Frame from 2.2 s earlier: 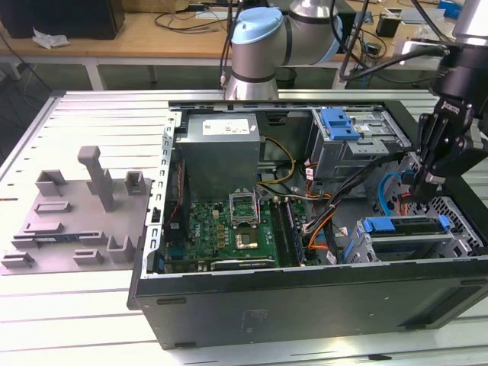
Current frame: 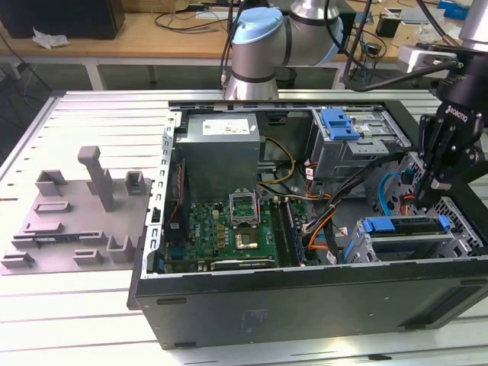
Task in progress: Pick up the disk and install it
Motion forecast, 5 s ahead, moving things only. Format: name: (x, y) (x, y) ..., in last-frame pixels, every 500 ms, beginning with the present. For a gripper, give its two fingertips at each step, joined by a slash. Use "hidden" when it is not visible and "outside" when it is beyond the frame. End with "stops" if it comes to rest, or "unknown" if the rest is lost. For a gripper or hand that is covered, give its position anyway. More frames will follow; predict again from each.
gripper: (425, 197)/(427, 200) (425, 199)/(428, 202) (425, 201)/(428, 204) (426, 202)/(428, 206) (426, 204)/(429, 208) stops

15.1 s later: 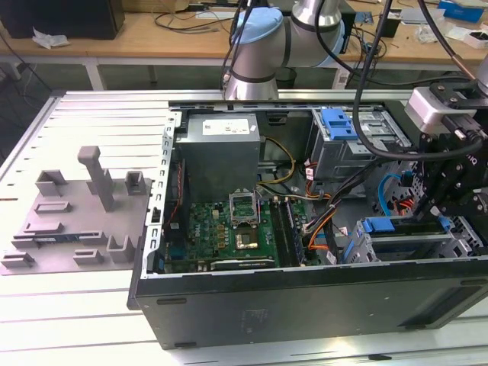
gripper: (422, 215)/(424, 219) (422, 215)/(424, 219) (421, 208)/(429, 221) (427, 200)/(435, 213) (439, 184)/(448, 197) (441, 181)/(450, 194) (441, 181)/(450, 194) (441, 181)/(450, 194) (438, 177)/(447, 189) (432, 169)/(441, 180) (428, 163)/(438, 172)

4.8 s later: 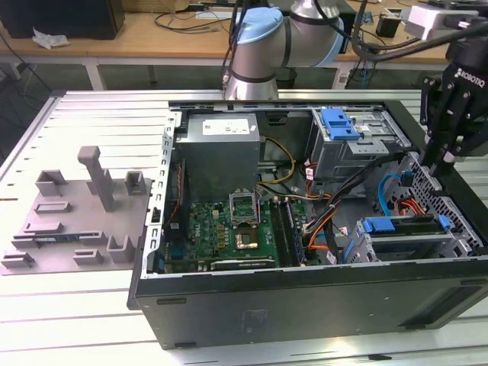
gripper: (429, 164)/(439, 174) (425, 163)/(435, 172) (422, 166)/(432, 174) (415, 166)/(425, 174) (408, 170)/(417, 177) (405, 172)/(414, 179) (402, 173)/(410, 180) stops

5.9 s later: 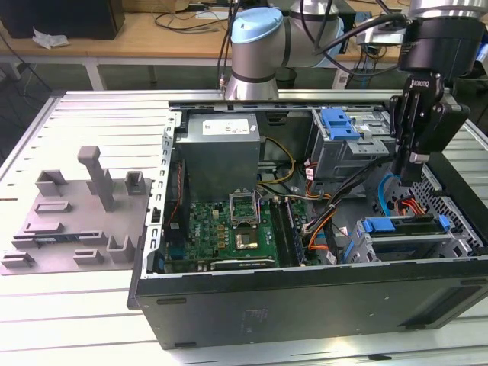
gripper: (402, 174)/(409, 179) (403, 176)/(407, 178) (404, 176)/(406, 178) (405, 179)/(407, 180) (405, 180)/(407, 182) (410, 181)/(412, 183) (410, 181)/(412, 183) (410, 186)/(412, 189) (412, 191)/(414, 194) (413, 196)/(414, 199) (412, 200)/(414, 203)

